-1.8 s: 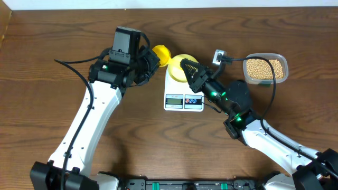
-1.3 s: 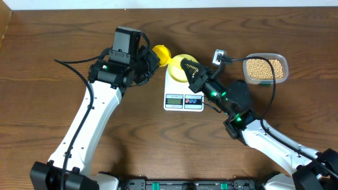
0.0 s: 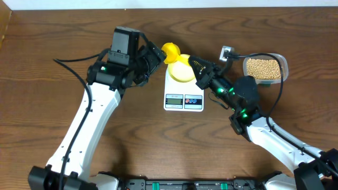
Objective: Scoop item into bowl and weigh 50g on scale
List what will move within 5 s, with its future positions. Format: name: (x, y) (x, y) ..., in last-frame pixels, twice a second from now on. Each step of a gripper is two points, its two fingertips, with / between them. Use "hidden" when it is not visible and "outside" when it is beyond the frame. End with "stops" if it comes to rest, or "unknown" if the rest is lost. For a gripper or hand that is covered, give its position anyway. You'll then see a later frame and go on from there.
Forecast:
yellow measuring scoop: (175, 55) (184, 58) (193, 61) (204, 63) (212, 64) (218, 64) (221, 64) (223, 65) (225, 65) stops
robot's left gripper: (151, 70)/(165, 53) (149, 68)/(165, 54) (141, 73)/(158, 60) (138, 75)/(158, 66) (133, 81)/(154, 74) (138, 80)/(162, 78) (145, 79)/(169, 80) (150, 84)/(173, 87) (152, 83)/(174, 86) (159, 85)/(181, 90) (167, 92)/(187, 98)
robot's right gripper: (191, 58)/(191, 58) (195, 60)/(195, 60) (207, 63)/(207, 63) (218, 66)/(218, 66) (222, 67)/(222, 67) (229, 69)/(229, 69) (232, 69)/(232, 69) (234, 69)/(234, 69) stops

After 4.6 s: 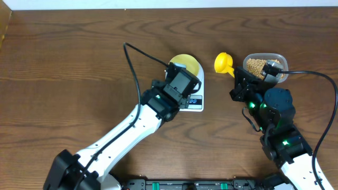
robot's left gripper: (161, 86)/(182, 91) (167, 93)/(187, 99) (169, 94)/(188, 101) stops

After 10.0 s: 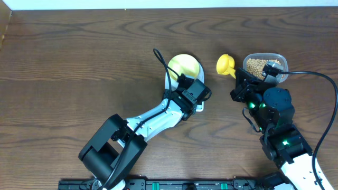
yellow measuring scoop: (227, 66) (227, 66) (227, 66) (227, 66) (227, 66) (227, 66) (227, 66) (227, 66) (227, 75) (226, 78) (225, 80)
robot's right gripper: (238, 70)/(238, 70) (238, 70)/(238, 70) (238, 70)/(238, 70) (238, 70)/(238, 70) (238, 70)/(238, 70) (238, 70)/(238, 70) (238, 70)/(238, 70) (238, 70)/(238, 70) (234, 78)/(234, 78) (232, 82)/(232, 82) (232, 83)/(232, 83)

